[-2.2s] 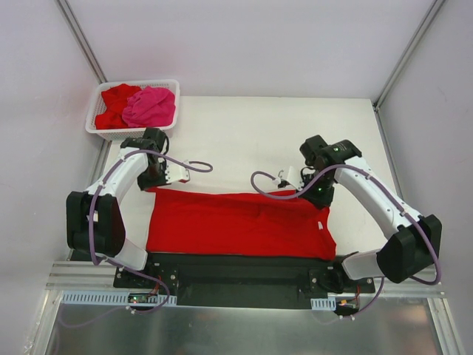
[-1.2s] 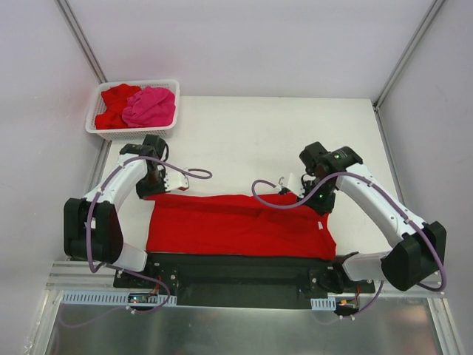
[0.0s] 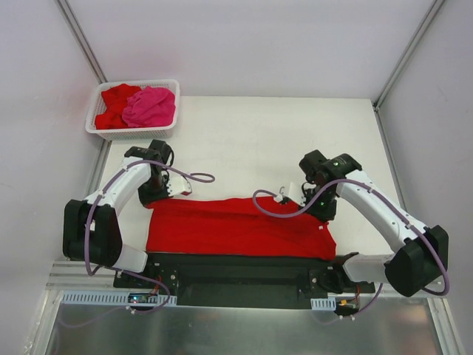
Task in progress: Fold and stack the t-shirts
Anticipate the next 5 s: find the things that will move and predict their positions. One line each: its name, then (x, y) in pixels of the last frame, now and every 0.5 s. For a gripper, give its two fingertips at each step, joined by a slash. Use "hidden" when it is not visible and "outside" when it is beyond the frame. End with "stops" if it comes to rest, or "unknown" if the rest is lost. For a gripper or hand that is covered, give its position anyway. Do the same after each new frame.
robot's left gripper: (145, 204)/(145, 205) (146, 208)/(146, 208) (145, 203)/(147, 214) (145, 195)/(149, 215) (147, 194)/(150, 214) (148, 194)/(151, 214) (148, 194)/(151, 214) (147, 192)/(150, 213) (149, 189)/(152, 209) (151, 186)/(154, 207) (156, 182)/(162, 202)
robot's right gripper: (322, 222)/(322, 222) (321, 227)/(321, 227) (319, 227)/(319, 227) (318, 228)/(318, 228) (317, 228)/(317, 228) (311, 232)/(311, 232) (310, 235)/(310, 235) (307, 244)/(307, 244) (311, 253)/(308, 245) (308, 232)/(311, 208) (287, 208)/(291, 202)

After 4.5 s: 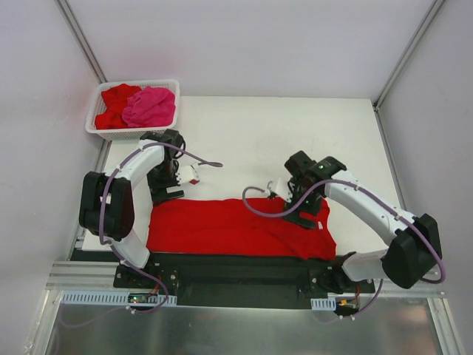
robot's left gripper: (151, 186)/(155, 206) (156, 182)/(162, 202) (156, 183)/(163, 203) (159, 184)/(165, 204) (154, 182)/(161, 202) (146, 186)/(155, 206) (146, 186)/(155, 206) (146, 185)/(154, 206) (147, 184)/(155, 204) (149, 178)/(157, 199) (150, 174)/(158, 194)
robot's right gripper: (306, 228)/(310, 205) (287, 208)/(291, 202) (292, 219)/(297, 209) (292, 222)/(295, 215) (289, 223)/(292, 215) (290, 219)/(293, 211) (292, 221)/(292, 221) (286, 225)/(286, 225) (277, 237)/(277, 237) (268, 246)/(268, 242) (288, 221)/(293, 209)

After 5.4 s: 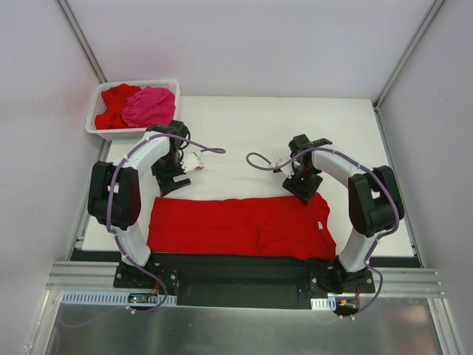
red t-shirt with white label: (242, 227) (242, 227) (243, 227) (243, 226) (241, 223) (242, 221) (243, 219) (243, 218) (243, 218) (244, 218) (246, 212)
robot's left gripper: (156, 175)/(163, 196) (160, 194)/(165, 214) (161, 195)/(166, 215) (165, 192)/(169, 209) (166, 202)/(166, 202) (166, 201)/(166, 202) (171, 190)/(171, 191) (171, 190)/(171, 191) (170, 190)/(170, 191) (170, 190)/(170, 191) (174, 181)/(174, 182)
robot's right gripper: (305, 204)/(311, 195) (310, 201)/(316, 191) (313, 206)/(319, 196) (314, 207)/(317, 203) (314, 204)/(314, 204) (311, 195)/(311, 195) (315, 195)/(315, 195) (319, 205)/(329, 192) (319, 202)/(323, 196) (322, 204)/(322, 204) (329, 196)/(329, 196)

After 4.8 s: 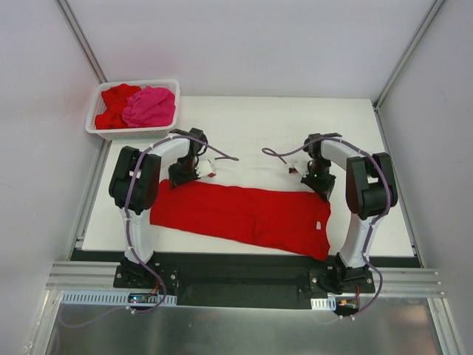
red t-shirt with white label: (245, 217) (248, 203) (253, 193) (255, 188) stops
robot's left gripper: (171, 187)/(171, 188) (175, 179)/(176, 180) (176, 179)/(176, 180) (169, 168)/(175, 185) (186, 133)/(196, 156) (210, 147)/(218, 168) (211, 149)/(218, 170) stops
robot's right gripper: (326, 201)/(326, 201) (331, 185)/(331, 185) (331, 169)/(331, 169) (329, 167)/(342, 148) (303, 169)/(314, 155) (300, 180)/(304, 174) (302, 172)/(311, 160) (300, 168)/(309, 156) (297, 164)/(302, 156) (297, 172)/(303, 162) (300, 166)/(300, 165)

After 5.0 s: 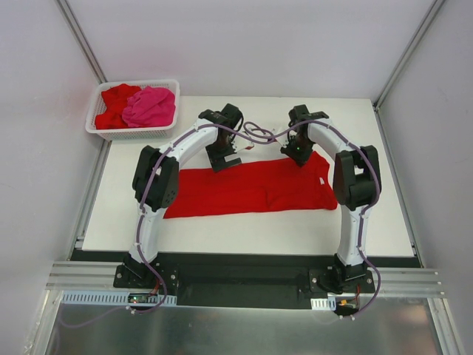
robot's left gripper: (210, 150)/(216, 172) (211, 152)/(218, 174) (208, 157)/(214, 178) (174, 148)/(185, 168) stops
robot's right gripper: (300, 166)/(300, 165) (298, 169)/(302, 161) (299, 169)/(301, 160) (299, 162)/(299, 162) (298, 156)/(298, 156) (297, 165)/(298, 155) (300, 166)/(300, 159) (301, 171)/(301, 165) (300, 166)/(300, 166) (300, 159)/(300, 159) (299, 156)/(299, 156)

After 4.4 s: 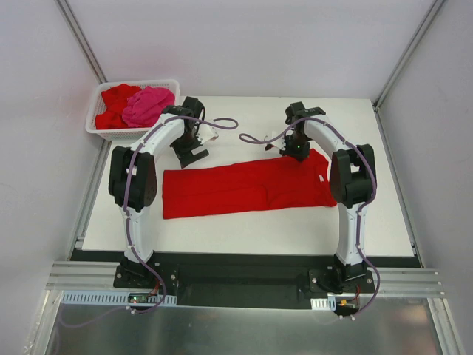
robot's left gripper: (173, 146)/(184, 167) (174, 146)/(184, 167) (175, 146)/(186, 167) (175, 145)/(185, 166) (176, 146)/(186, 167) (170, 157)/(180, 177) (158, 175)/(166, 197) (181, 156)/(188, 180) (190, 165)/(198, 187) (192, 171)/(201, 192) (194, 178)/(203, 197)
robot's right gripper: (300, 161)/(300, 161) (299, 157)/(299, 157) (301, 157)/(301, 157) (305, 161)/(306, 143) (293, 165)/(300, 149) (288, 194)/(293, 182) (297, 173)/(310, 159) (300, 168)/(318, 158) (297, 173)/(316, 163) (298, 181)/(316, 172) (297, 180)/(314, 171)

